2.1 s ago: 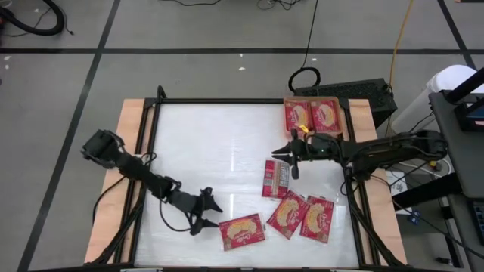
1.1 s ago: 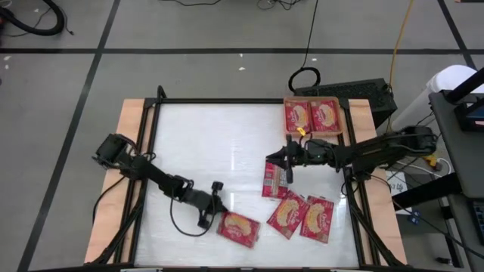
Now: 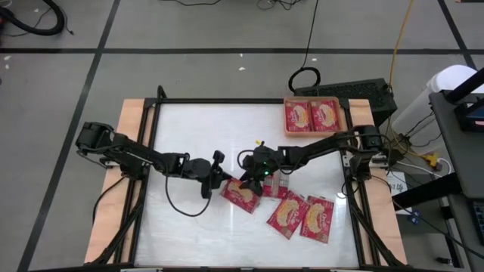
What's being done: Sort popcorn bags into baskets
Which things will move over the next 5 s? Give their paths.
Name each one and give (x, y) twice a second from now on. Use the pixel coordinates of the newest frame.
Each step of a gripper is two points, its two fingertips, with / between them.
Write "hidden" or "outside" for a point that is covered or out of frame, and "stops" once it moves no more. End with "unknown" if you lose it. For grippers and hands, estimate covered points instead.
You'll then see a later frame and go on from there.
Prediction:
red popcorn bag: (241, 195) (240, 184) (249, 162) (258, 140) (257, 135) (253, 137) (253, 134) (254, 134) (255, 135) (270, 130) (288, 120)
robot's left gripper: (231, 177)/(231, 177) (234, 161)/(234, 164) (232, 145)/(235, 150) (241, 147)/(242, 153) (241, 132)/(245, 145) (243, 135)/(243, 136) (243, 132)/(243, 133) (243, 134)/(243, 135) (242, 130)/(244, 139) stops
robot's right gripper: (239, 188)/(240, 182) (241, 178)/(241, 178) (254, 154)/(254, 153) (266, 135)/(266, 134) (264, 134)/(264, 134) (259, 137)/(259, 136) (263, 141)/(263, 136) (261, 136)/(261, 135) (263, 135)/(263, 135) (279, 135)/(279, 135) (296, 126)/(296, 126)

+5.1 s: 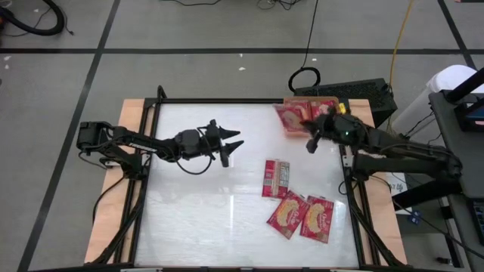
red popcorn bag: (292, 118) (314, 103) (318, 107) (320, 109) (321, 112) (323, 113) stops
robot's left gripper: (241, 132)/(244, 141) (240, 139)/(243, 148) (240, 144)/(243, 153) (240, 144)/(243, 153) (240, 144)/(243, 153) (240, 143)/(242, 152) (240, 144)/(242, 152) (240, 144)/(242, 153) (244, 165)/(245, 175) (263, 187)/(262, 203) (268, 186)/(267, 193)
robot's right gripper: (301, 122)/(301, 122) (321, 109)/(321, 109) (326, 113)/(326, 113) (327, 114)/(329, 113) (325, 114)/(328, 112) (318, 120)/(320, 119) (325, 121)/(325, 121) (330, 119)/(330, 119) (315, 117)/(316, 117) (302, 133)/(303, 133) (293, 141)/(293, 141)

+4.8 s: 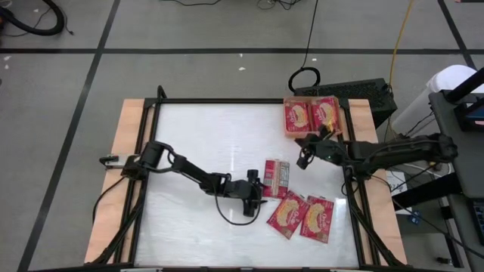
red popcorn bag: (276, 179) (278, 170) (265, 154) (263, 153) (271, 141) (278, 130) (293, 109) (299, 107) (298, 111) stops
robot's left gripper: (268, 187)/(267, 199) (268, 180)/(268, 180) (260, 155)/(260, 155) (256, 149)/(256, 149) (257, 151)/(258, 153) (249, 136)/(253, 147) (252, 149)/(255, 160) (255, 163)/(256, 174) stops
robot's right gripper: (296, 140)/(296, 139) (290, 144)/(291, 144) (282, 153)/(283, 148) (272, 161)/(274, 152) (269, 153)/(269, 153) (284, 132)/(284, 131) (296, 109)/(297, 108) (304, 103)/(304, 102) (301, 108)/(302, 108) (304, 107)/(307, 104) (301, 105)/(307, 101)

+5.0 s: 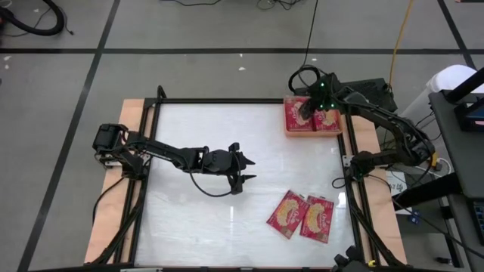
red popcorn bag: (288, 215) (288, 215) (288, 215) (288, 215) (285, 207) (280, 195) (275, 182) (275, 181) (274, 185) (267, 171) (258, 153)
robot's left gripper: (255, 163)/(256, 175) (255, 168)/(256, 180) (263, 198)/(262, 210) (273, 206)/(273, 224) (273, 209)/(275, 219) (273, 197)/(273, 198) (266, 174)/(266, 174) (266, 175)/(266, 175) (267, 179)/(267, 179) (256, 149)/(257, 157) (230, 141)/(234, 148)
robot's right gripper: (301, 105)/(307, 101) (289, 126)/(293, 121) (283, 156)/(285, 149) (282, 161)/(283, 153) (285, 153)/(287, 145) (285, 153)/(287, 145) (285, 166)/(286, 158) (277, 173)/(275, 163) (276, 178)/(274, 174) (275, 164)/(275, 163) (269, 145)/(269, 145)

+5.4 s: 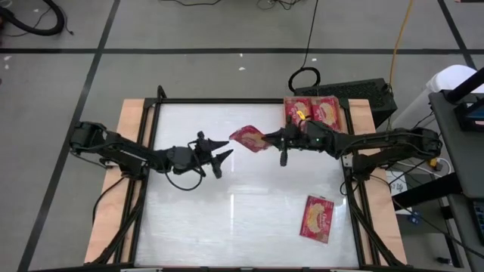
red popcorn bag: (250, 138) (246, 134) (241, 129) (240, 129) (243, 138) (245, 142) (247, 141) (270, 126) (303, 109) (318, 104) (321, 107)
robot's left gripper: (229, 142)/(233, 150) (228, 132)/(235, 147) (230, 121)/(233, 134) (232, 132)/(232, 133) (234, 140)/(234, 140) (235, 143)/(235, 143) (235, 142)/(235, 143) (234, 138)/(236, 149) (234, 139)/(236, 151) (234, 139)/(235, 151) (234, 142)/(235, 155)
robot's right gripper: (262, 137)/(262, 137) (259, 131)/(259, 131) (254, 126)/(254, 126) (252, 129)/(252, 129) (256, 139)/(258, 134) (257, 142)/(259, 135) (253, 142)/(253, 141) (275, 127)/(275, 127) (311, 106)/(312, 105) (326, 103)/(326, 103) (326, 106)/(327, 106)

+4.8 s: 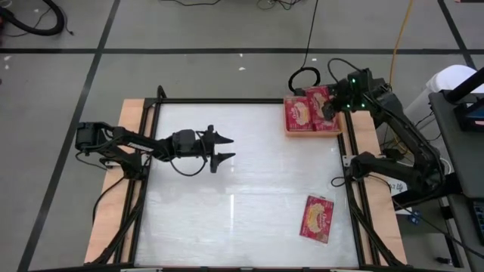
robot's left gripper: (234, 141)/(236, 154) (234, 142)/(235, 155) (234, 141)/(235, 154) (234, 141)/(235, 154) (234, 141)/(235, 154) (233, 140)/(235, 152) (233, 140)/(235, 152) (233, 140)/(235, 152) (236, 151)/(237, 164) (235, 166)/(236, 180) (231, 178)/(233, 192)
robot's right gripper: (325, 104)/(325, 104) (329, 113)/(329, 113) (327, 112)/(328, 111) (330, 113)/(336, 110) (333, 108)/(341, 104) (318, 115)/(320, 114) (325, 115)/(325, 115) (317, 117)/(317, 117) (299, 163)/(299, 163) (302, 196)/(303, 190) (312, 199)/(316, 190)

